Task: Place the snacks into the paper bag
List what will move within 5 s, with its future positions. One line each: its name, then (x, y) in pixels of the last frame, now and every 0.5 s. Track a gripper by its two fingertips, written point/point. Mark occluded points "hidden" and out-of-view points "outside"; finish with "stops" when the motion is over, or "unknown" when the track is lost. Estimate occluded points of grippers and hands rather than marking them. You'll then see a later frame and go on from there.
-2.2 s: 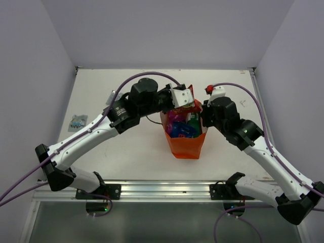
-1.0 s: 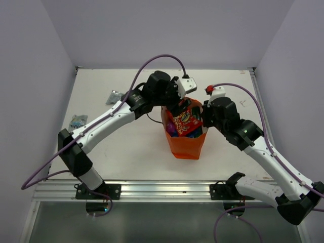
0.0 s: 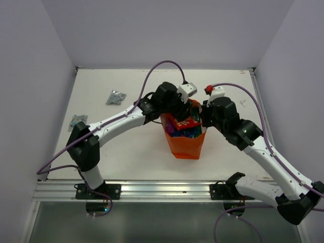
silver snack packet: (116, 98) (116, 98) (116, 98) (116, 98) (116, 98) (116, 98) (116, 98) (116, 97) (119, 96) (119, 98) (113, 82)
robot's left gripper: (184, 109)/(190, 115) (184, 99)/(194, 110) (181, 107)/(189, 113) (187, 116)/(194, 121) (166, 76)/(184, 85) (107, 90)/(123, 86) (104, 104)/(113, 93) (109, 108)/(114, 97) (112, 102)/(114, 98) (113, 101)/(113, 101) (105, 86)/(105, 86)

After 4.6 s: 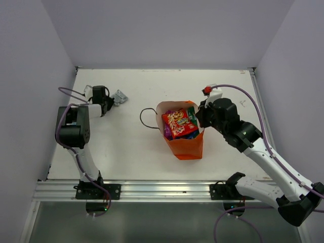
silver snack packet: (118, 98) (112, 80) (128, 77) (168, 100) (184, 117) (186, 119) (189, 120) (192, 121) (191, 120) (189, 119) (188, 119)
robot's left gripper: (112, 101)/(112, 101) (105, 82)/(105, 82) (122, 77)/(122, 77) (172, 103)/(172, 103) (177, 113)/(177, 113) (175, 109)/(175, 109) (185, 116)/(185, 116) (188, 118)/(192, 120) (174, 105)/(191, 116) (145, 80)/(165, 85) (87, 118)/(102, 108)

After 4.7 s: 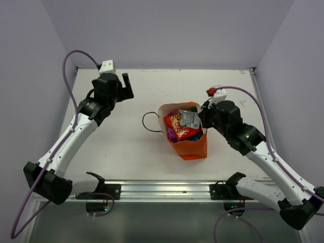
silver and blue snack packet: hidden hidden (78, 122) (79, 119) (90, 114) (128, 127) (135, 130) (135, 131) (135, 131) (136, 134) (138, 140)
robot's left gripper: (111, 92)/(130, 89) (80, 127)/(92, 115) (76, 131)/(84, 118) (75, 125)/(82, 114) (88, 117)/(98, 109) (120, 126)/(133, 124) (116, 122)/(132, 116) (123, 116)/(138, 120) (131, 121)/(142, 127) (131, 124)/(141, 130) (136, 133)/(142, 135)

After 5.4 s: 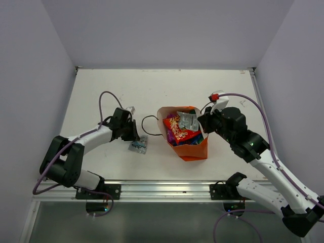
silver and blue snack packet: (138, 144) (141, 115) (153, 94) (185, 119) hidden hidden hidden (195, 147) (195, 147) (195, 147) (189, 143)
robot's left gripper: (137, 139)/(139, 138) (131, 107)/(133, 107) (147, 86)/(148, 86) (189, 115)/(190, 116) (193, 134)/(194, 135) (197, 142)/(197, 143) (196, 146)/(198, 148) (191, 128)/(205, 143) (146, 97)/(167, 100) (155, 119)/(169, 121) (169, 114)/(169, 114)

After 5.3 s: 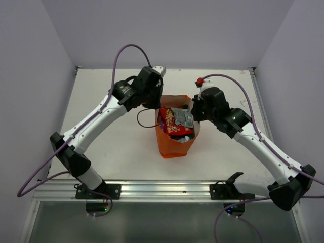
orange paper bag: (177, 126) (174, 127) (173, 127) (174, 127) (175, 128) (175, 128) (175, 128) (175, 128) (181, 116) (190, 102) (193, 100)
red snack packet: (175, 121) (172, 121) (171, 121) (172, 122) (174, 124) (173, 123) (173, 123) (173, 123) (180, 111) (189, 97) (191, 93)
silver snack packet: (182, 117) (179, 115) (179, 116) (181, 118) (183, 121) (182, 120) (182, 119) (182, 119) (189, 109) (198, 96) (200, 91)
silver and blue snack packet: (183, 138) (179, 136) (179, 136) (178, 137) (179, 138) (179, 137) (180, 137) (180, 137) (185, 127) (193, 113) (198, 106)
robot's left gripper: (160, 106)/(160, 106) (154, 101)/(161, 102) (148, 78)/(157, 79) (177, 114)/(182, 116) (183, 119)/(187, 121) (175, 104)/(184, 106) (138, 90)/(153, 91) (148, 113)/(156, 115) (158, 110)/(158, 110) (176, 87)/(176, 87) (177, 82)/(182, 83)
robot's right gripper: (192, 111)/(192, 111) (191, 112)/(191, 112) (191, 111)/(191, 111) (191, 112)/(191, 112) (192, 113)/(192, 113) (193, 112)/(193, 112) (193, 112)/(193, 112) (193, 112)/(193, 112) (193, 109)/(193, 109) (207, 92)/(207, 92) (212, 85)/(212, 85)

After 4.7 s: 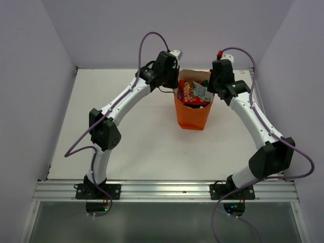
red snack packet: (192, 93) (191, 92) (189, 92) (189, 92) (194, 92) (199, 92) (199, 92) (196, 92) stops
silver snack packet: (201, 92) (199, 90) (198, 90) (198, 90) (203, 90) (208, 91) (208, 91) (205, 90) stops
silver and blue snack packet: (198, 107) (197, 105) (195, 105) (195, 105) (201, 105) (205, 104) (206, 104) (203, 104) stops
robot's left gripper: (178, 85)/(178, 85) (172, 76)/(187, 79) (166, 65)/(184, 68) (160, 67)/(178, 69) (138, 63)/(158, 65) (135, 83)/(155, 85) (130, 80)/(151, 82) (129, 79)/(150, 82) (146, 86)/(164, 88) (155, 88)/(172, 91) (173, 89)/(186, 91)
robot's right gripper: (213, 86)/(213, 86) (210, 84)/(213, 85) (208, 82)/(216, 83) (207, 82)/(215, 83) (217, 85)/(222, 86) (222, 89)/(224, 89) (221, 89)/(225, 90) (215, 83)/(222, 85) (213, 82)/(221, 84) (209, 81)/(222, 83) (211, 79)/(223, 81)

